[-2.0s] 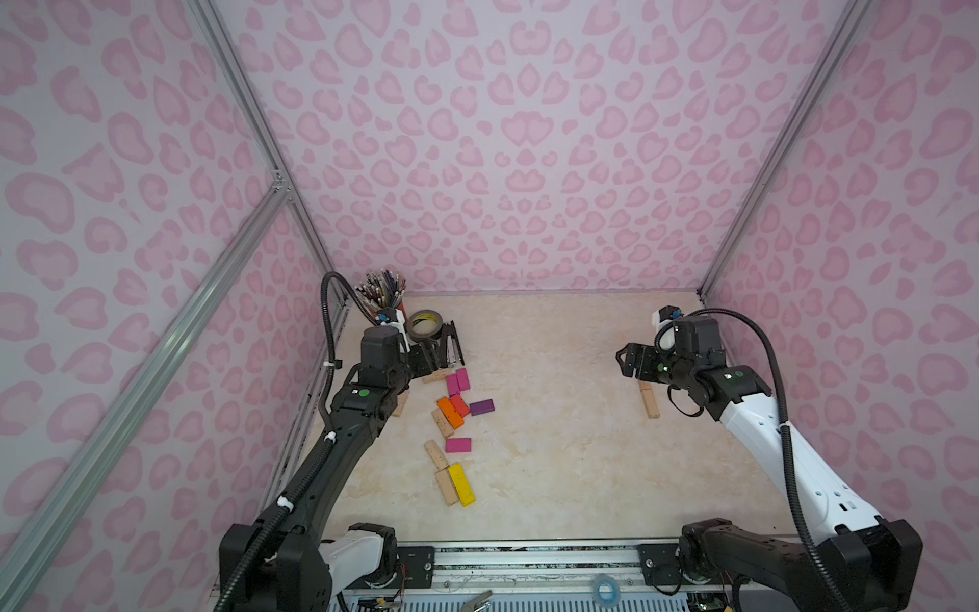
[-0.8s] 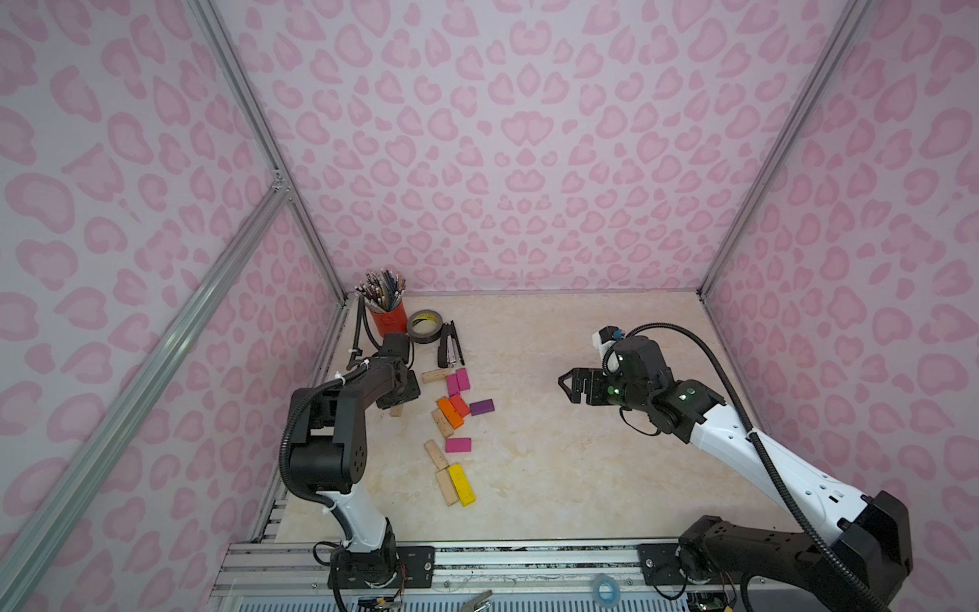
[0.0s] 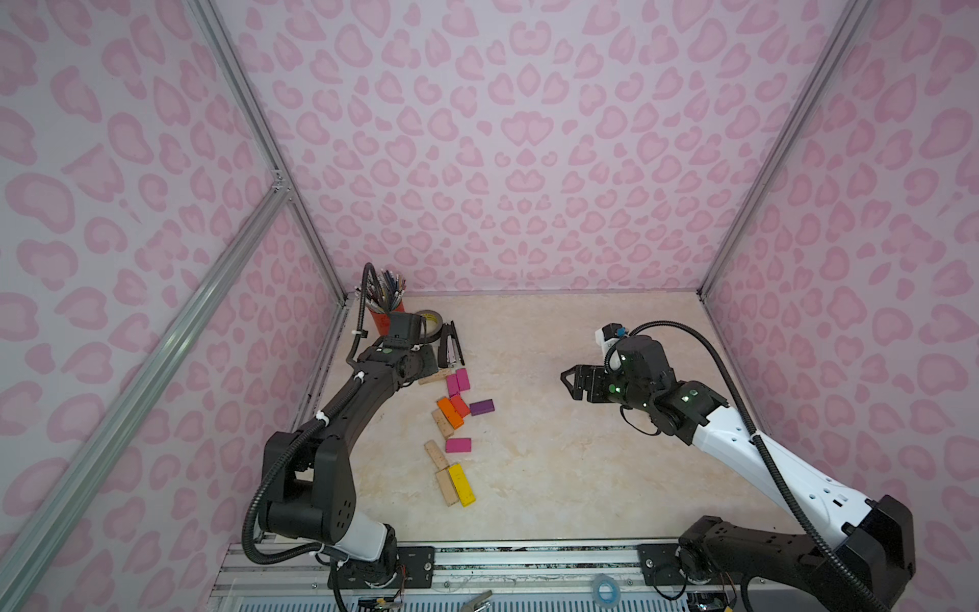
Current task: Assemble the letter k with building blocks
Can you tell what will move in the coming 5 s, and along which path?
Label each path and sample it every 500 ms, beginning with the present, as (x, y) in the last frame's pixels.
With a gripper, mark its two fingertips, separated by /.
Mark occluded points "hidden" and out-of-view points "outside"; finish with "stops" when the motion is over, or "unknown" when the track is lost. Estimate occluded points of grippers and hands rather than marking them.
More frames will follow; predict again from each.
plain wooden block: hidden hidden hidden hidden hidden (589, 390) (589, 390) (590, 390) (595, 391) (609, 388) (649, 378)
robot's left gripper: (418, 365)/(427, 363) (522, 344)/(533, 344) (585, 366)/(595, 369) (588, 384)/(596, 388) (588, 380)/(603, 387) (548, 344)/(565, 348) (493, 366)/(514, 377) (493, 391)/(513, 418) (495, 393)/(515, 420) (507, 395)/(526, 429) (525, 394)/(546, 438)
robot's right gripper: (562, 376)/(593, 377) (587, 375)/(621, 380) (624, 391)/(663, 400) (642, 402)/(683, 414) (642, 404)/(684, 417) (630, 387)/(666, 403) (597, 387)/(622, 397) (583, 388)/(602, 395) (587, 392)/(598, 396) (600, 386)/(608, 390) (649, 371)/(656, 377)

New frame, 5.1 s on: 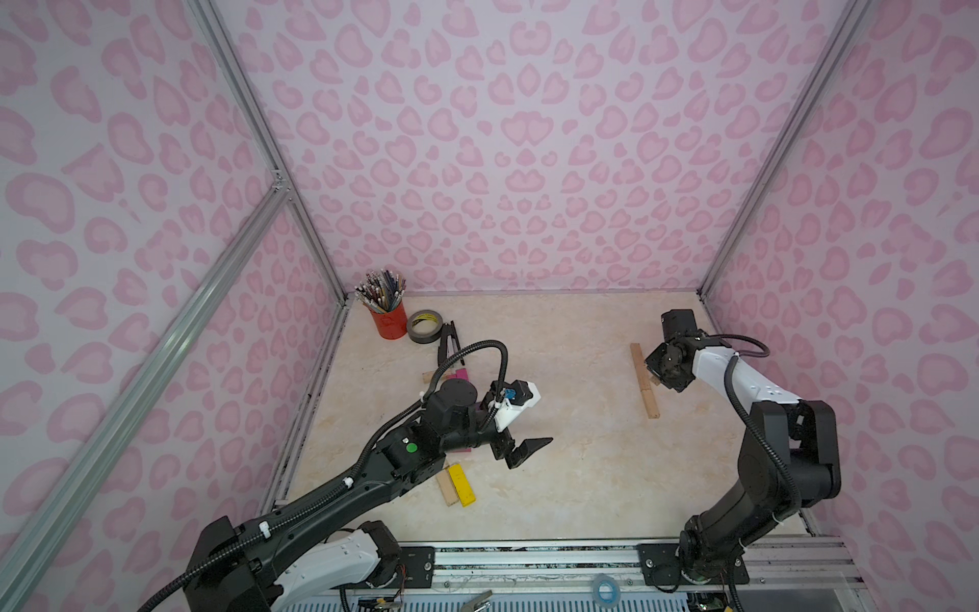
robot's left gripper: (530, 395)/(551, 439) (533, 393)/(555, 437) (534, 390)/(557, 433) (534, 391)/(557, 433) (533, 391)/(557, 432) (534, 391)/(557, 433) (502, 369)/(535, 394) (414, 370)/(443, 360) (404, 378)/(433, 365) (413, 369)/(441, 363) (421, 375)/(455, 371)
robot's right gripper: (658, 370)/(665, 377) (660, 362)/(667, 368) (655, 362)/(661, 368) (652, 362)/(661, 369) (651, 361)/(660, 369) (651, 361)/(659, 369) (658, 343)/(677, 359) (601, 339)/(638, 351) (561, 364)/(596, 365) stops

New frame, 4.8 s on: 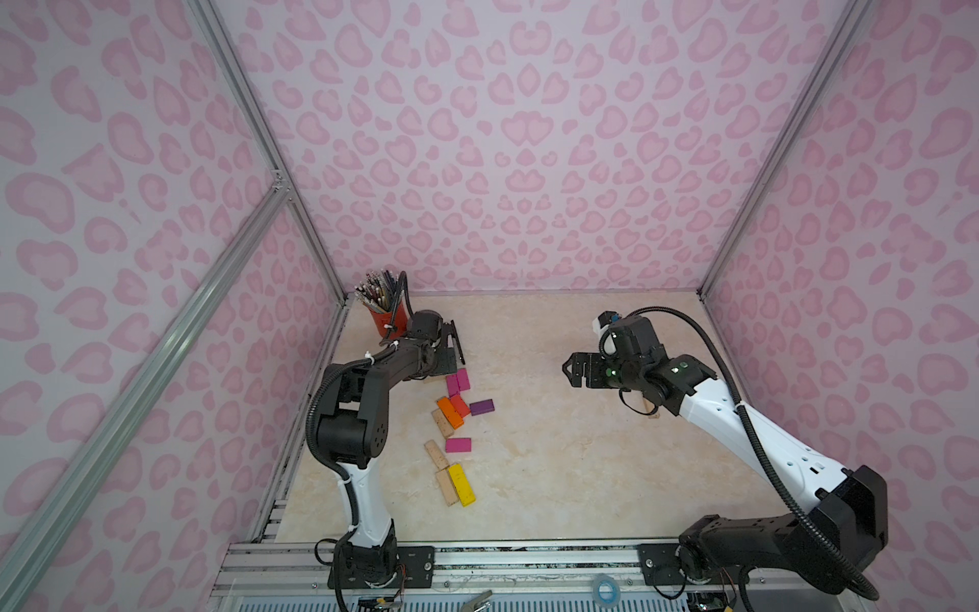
plain wooden block: (434, 376) hidden hidden hidden hidden hidden hidden (586, 404) (586, 404) (586, 404) hidden
robot's left gripper: (416, 370)/(451, 365) (421, 375)/(451, 370) (420, 376)/(446, 369) (517, 342)/(546, 349) (573, 379)/(600, 394) (574, 393)/(598, 409) (574, 386)/(603, 404) (535, 364)/(567, 377) (485, 386)/(512, 417) (476, 397)/(503, 437) (487, 399)/(511, 437)
robot's right gripper: (563, 368)/(599, 369) (566, 368)/(601, 369) (570, 365)/(607, 368) (627, 357)/(663, 371) (649, 372)/(687, 386) (650, 378)/(689, 391) (651, 377)/(690, 389) (639, 373)/(676, 375) (590, 396)/(611, 382) (581, 408)/(595, 393) (581, 411)/(590, 400)

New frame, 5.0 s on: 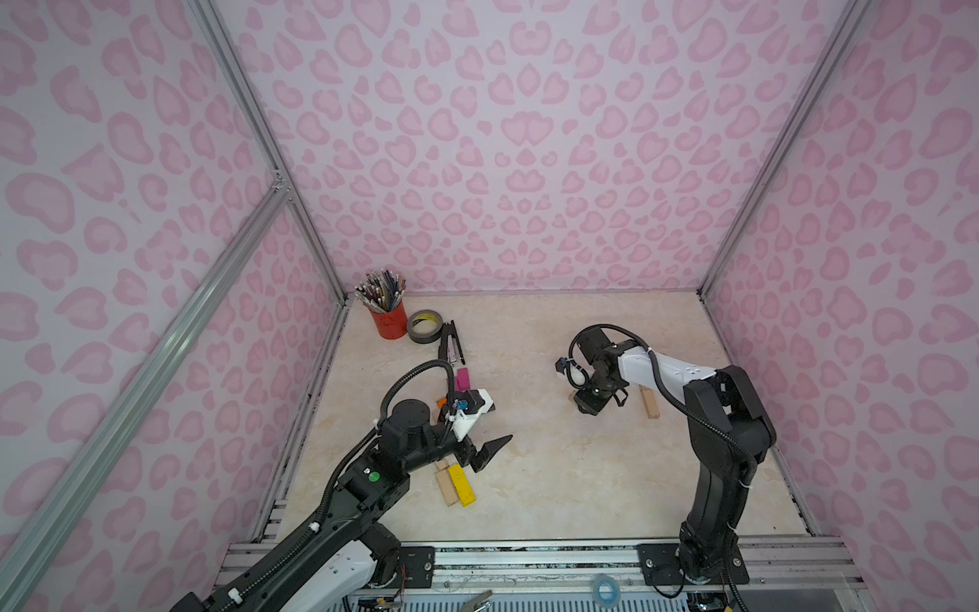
robot's left gripper: (487, 399)/(511, 437) (491, 398)/(513, 437) (504, 381)/(522, 422) (507, 387)/(523, 426) (504, 386)/(521, 423) (502, 385)/(519, 421) stops
robot's right gripper: (581, 411)/(590, 400) (584, 408)/(588, 401) (639, 394)/(643, 386) (672, 401)/(676, 394) (671, 405)/(676, 399) (670, 404)/(675, 398) (668, 403)/(674, 395) (664, 401)/(669, 395) (662, 396)/(667, 390) (660, 393)/(666, 386) (660, 388)/(669, 378)

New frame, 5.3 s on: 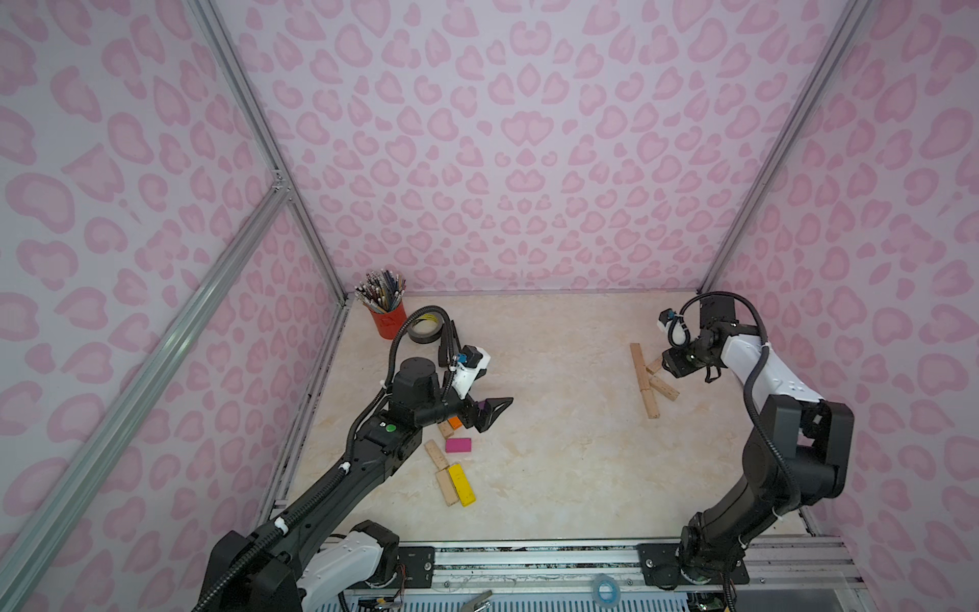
plain wooden block: (436, 454) (436, 454) (436, 454) (436, 454) hidden hidden hidden (589, 360) (586, 369) stops
robot's left gripper: (486, 372)/(511, 399) (441, 361)/(467, 356) (422, 408)/(440, 399) (419, 454)/(434, 446) (430, 453)/(440, 448) (439, 421)/(449, 417) (532, 360)/(542, 358) (587, 346)/(597, 346) (582, 364)/(593, 364) (579, 352)/(596, 352) (521, 343)/(542, 343)
robot's right gripper: (663, 366)/(679, 358) (617, 361)/(649, 367) (536, 398)/(569, 395) (519, 413)/(552, 406) (520, 413)/(554, 406) (534, 398)/(570, 394) (606, 383)/(649, 391) (631, 400)/(675, 411) (632, 403)/(675, 414) (629, 394)/(672, 404) (604, 382)/(638, 385)

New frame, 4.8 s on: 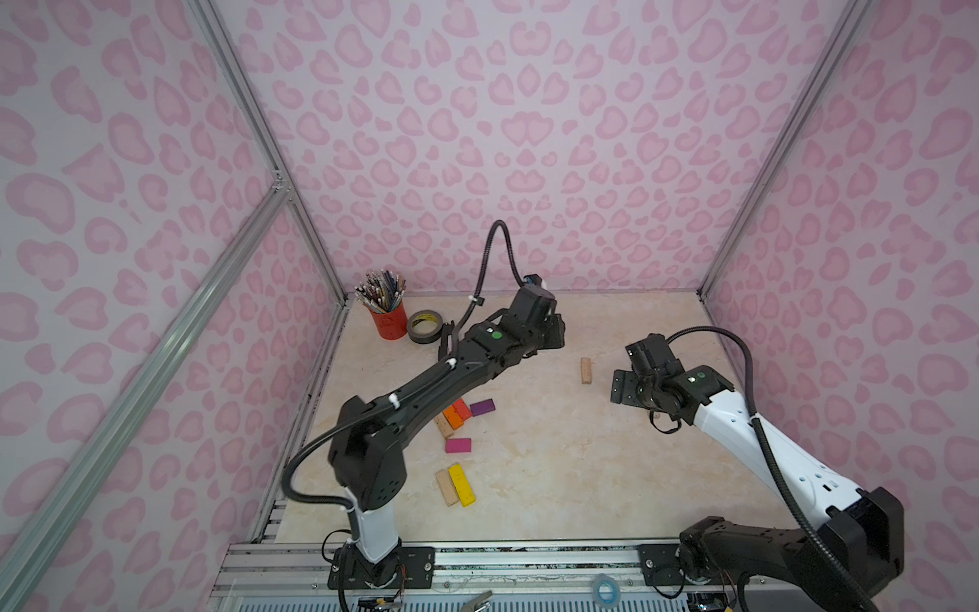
robot's left gripper: (547, 329)/(566, 328) (497, 370)/(523, 378) (485, 383)/(514, 401) (484, 384)/(513, 401) (485, 384)/(514, 401) (470, 378)/(501, 388) (418, 415)/(441, 407) (432, 465)/(452, 458) (432, 481)/(451, 474) stops
robot's right gripper: (617, 387)/(657, 394) (589, 375)/(615, 374) (579, 370)/(596, 369) (580, 367)/(590, 367) (578, 360)/(588, 361) (578, 348)/(593, 349) (573, 361)/(597, 360) (569, 383)/(595, 381) (569, 389)/(597, 387) stops

